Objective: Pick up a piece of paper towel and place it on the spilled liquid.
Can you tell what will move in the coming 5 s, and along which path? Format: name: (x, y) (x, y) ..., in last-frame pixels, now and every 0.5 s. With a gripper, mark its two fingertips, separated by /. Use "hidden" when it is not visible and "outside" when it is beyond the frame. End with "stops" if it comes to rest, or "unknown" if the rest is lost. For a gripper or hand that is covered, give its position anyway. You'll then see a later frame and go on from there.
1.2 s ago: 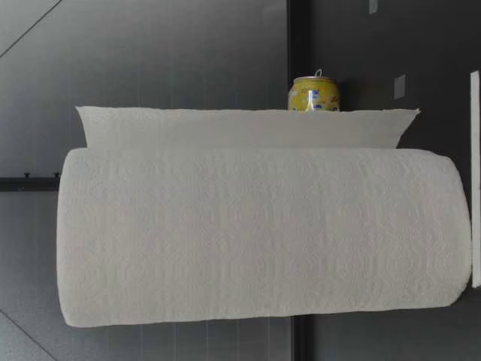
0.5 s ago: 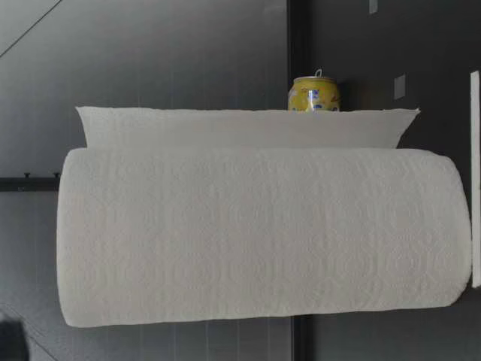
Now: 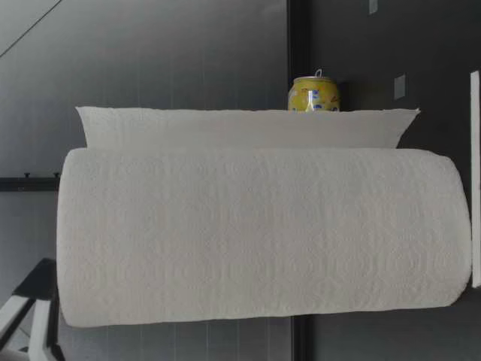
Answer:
white paper towel sheet: (245, 137) (245, 137) (245, 138) (245, 137) (245, 134) (245, 130) (246, 122) (265, 107) (334, 74) (386, 36) (361, 29)
left gripper: (45, 259)/(56, 262) (61, 252)/(70, 256) (62, 243)/(71, 249) (63, 244)/(72, 250) (63, 246)/(72, 252) (63, 248)/(72, 254) (62, 251)/(71, 257) (61, 256)/(70, 261) (60, 258)/(69, 263) (60, 257)/(69, 262) outside
right gripper: outside outside (128, 34)/(141, 33) (161, 129)/(175, 127) (174, 138)/(186, 136) (181, 140)/(193, 139) (184, 131)/(196, 129) (215, 99)/(226, 96) (277, 40)/(286, 36) outside outside

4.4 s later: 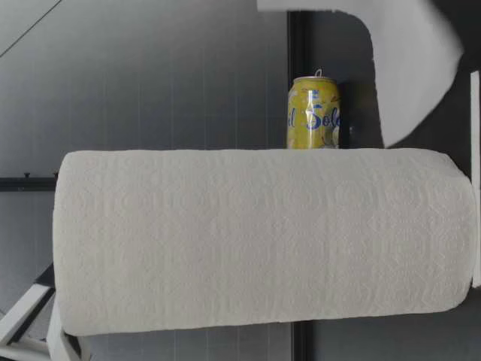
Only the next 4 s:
white paper towel sheet: (391, 38) (366, 30) (342, 23) (321, 25) (312, 35) (322, 36) (337, 34) stops
right gripper: outside outside outside (300, 10)/(307, 8) (295, 26)/(302, 21) (291, 23)/(302, 14) (282, 14)/(298, 0) outside outside

